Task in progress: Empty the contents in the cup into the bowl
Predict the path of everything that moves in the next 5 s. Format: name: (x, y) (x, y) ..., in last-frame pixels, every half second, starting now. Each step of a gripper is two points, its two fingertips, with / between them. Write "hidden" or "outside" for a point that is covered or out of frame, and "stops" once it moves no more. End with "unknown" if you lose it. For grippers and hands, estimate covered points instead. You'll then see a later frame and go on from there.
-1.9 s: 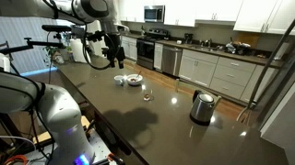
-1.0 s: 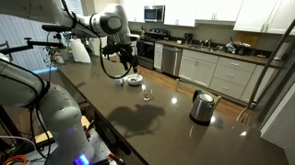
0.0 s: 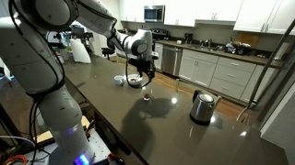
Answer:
clear glass cup: (147, 94) (147, 94) (147, 94) (147, 94) (147, 94) (147, 94) (147, 94) (145, 91) (145, 85) (144, 81) (143, 77)
gripper: (150, 82)/(142, 78) (146, 88)/(138, 83) (147, 91)/(139, 86) (152, 94)/(144, 89) (156, 96)/(149, 90) (155, 98)/(150, 94) (151, 95)/(150, 95) (149, 92)/(148, 91) (148, 85)/(148, 85) (149, 78)/(148, 77) (144, 74)/(143, 74)

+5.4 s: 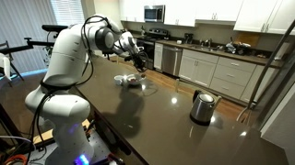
clear glass cup: (142, 74) (140, 72) (139, 71) (139, 70) (139, 70) (137, 70) (136, 70) (136, 71) (136, 70) (135, 68) (135, 65)
gripper: (144, 72)/(144, 72) (144, 70)/(144, 70) (140, 69)/(140, 69) (140, 68)/(140, 69) (140, 68)/(140, 68) (135, 67)/(135, 67) (135, 66)/(135, 66) (134, 68)/(134, 68) (133, 68)/(133, 68) (133, 66)/(133, 67) (134, 64)/(134, 64)

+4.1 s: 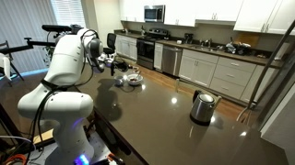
clear glass cup: (136, 70) (135, 67) (134, 65) (133, 64) (132, 67) (131, 68) (131, 66) (131, 63) (131, 62) (132, 64) (133, 66)
gripper: (133, 67)/(133, 68) (134, 66)/(134, 66) (133, 63)/(133, 63) (131, 61)/(131, 62) (130, 65)/(130, 65) (130, 66)/(130, 66) (129, 64)/(129, 64) (128, 61)/(128, 61) (130, 60)/(130, 60) (129, 62)/(129, 62) (131, 64)/(131, 64)

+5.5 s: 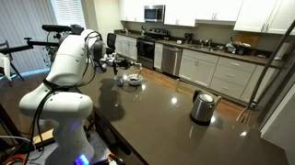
clear glass cup: (137, 67) (135, 64) (136, 63) (137, 62) (137, 62) (137, 67) (137, 67) (136, 68) (135, 65) (135, 59) (137, 59)
gripper: (135, 64)/(135, 64) (133, 62)/(133, 62) (133, 60)/(133, 61) (134, 60)/(134, 60) (134, 59)/(134, 60) (136, 65)/(136, 65) (136, 69)/(136, 69) (135, 69)/(135, 69) (131, 61)/(131, 61) (132, 57)/(132, 57) (133, 55)/(133, 56)

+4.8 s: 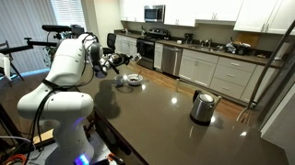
clear glass cup: (136, 58) (137, 60) (138, 62) (140, 67) (139, 70) (140, 72) (142, 77) (145, 81) (149, 85) (149, 87) (149, 90)
gripper: (133, 56)/(133, 57) (133, 55)/(133, 55) (136, 60)/(136, 60) (139, 65)/(139, 65) (139, 67)/(138, 67) (140, 69)/(139, 69) (142, 75)/(142, 76) (144, 80)/(144, 80) (149, 82)/(149, 82) (151, 86)/(151, 85) (149, 89)/(149, 89)

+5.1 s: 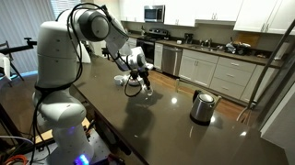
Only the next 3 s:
gripper: (149, 89)/(149, 89) (149, 91)/(148, 90) (149, 93)/(148, 92) (150, 94)/(149, 92) (151, 89)/(149, 88) (152, 79)/(148, 79) (150, 73)/(144, 72)

